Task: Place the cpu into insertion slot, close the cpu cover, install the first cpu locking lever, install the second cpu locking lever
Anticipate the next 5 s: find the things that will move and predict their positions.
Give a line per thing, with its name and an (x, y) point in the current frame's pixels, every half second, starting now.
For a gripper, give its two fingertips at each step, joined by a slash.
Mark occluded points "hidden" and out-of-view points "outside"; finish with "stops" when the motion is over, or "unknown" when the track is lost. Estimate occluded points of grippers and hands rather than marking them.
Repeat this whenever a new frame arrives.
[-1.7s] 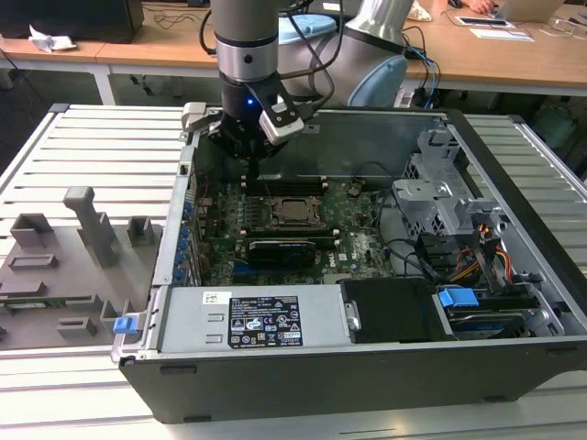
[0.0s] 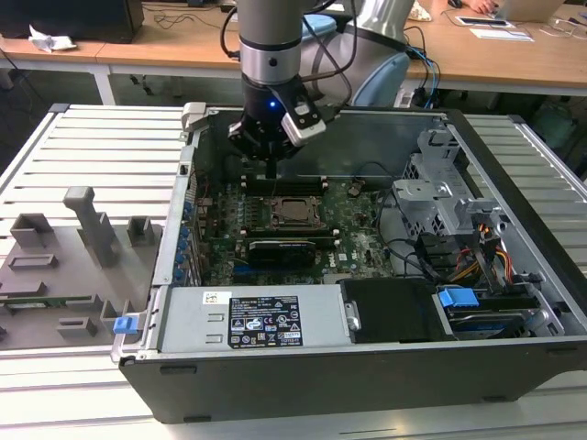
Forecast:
metal cpu locking lever: (274, 186) (279, 187) (285, 188) (290, 189) (291, 189) stops
gripper: (271, 178)/(271, 178) (279, 178)/(278, 178) (281, 178)/(281, 178) (288, 181)/(287, 181) (290, 185)/(290, 185) (293, 185)/(292, 185) (294, 187)/(293, 187) (296, 188)/(295, 188) (298, 188)/(298, 188) stops

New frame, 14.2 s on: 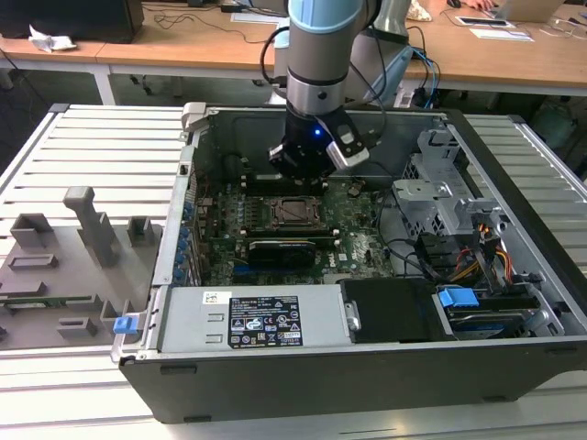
gripper: (305, 195)/(304, 195) (305, 191)/(305, 191) (306, 195)/(306, 195) (307, 198)/(306, 198) (307, 194)/(307, 194) (308, 198)/(308, 198) (308, 204)/(308, 204) (308, 209)/(307, 209) (304, 211)/(304, 211) (298, 215)/(298, 215) (288, 220)/(287, 220)

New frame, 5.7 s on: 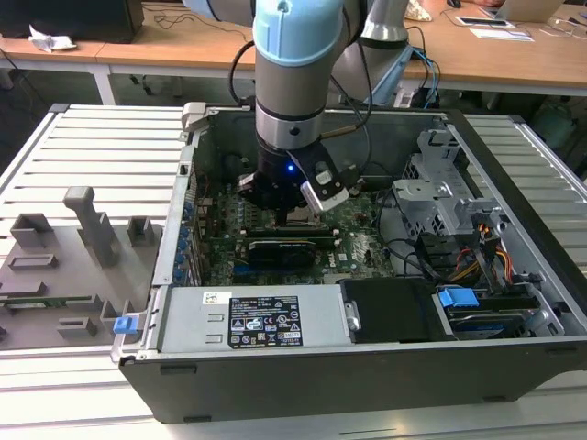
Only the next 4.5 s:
gripper: (282, 224)/(281, 224) (279, 227)/(279, 227) (276, 228)/(276, 228) (273, 229)/(273, 229) (271, 229)/(271, 229) stops

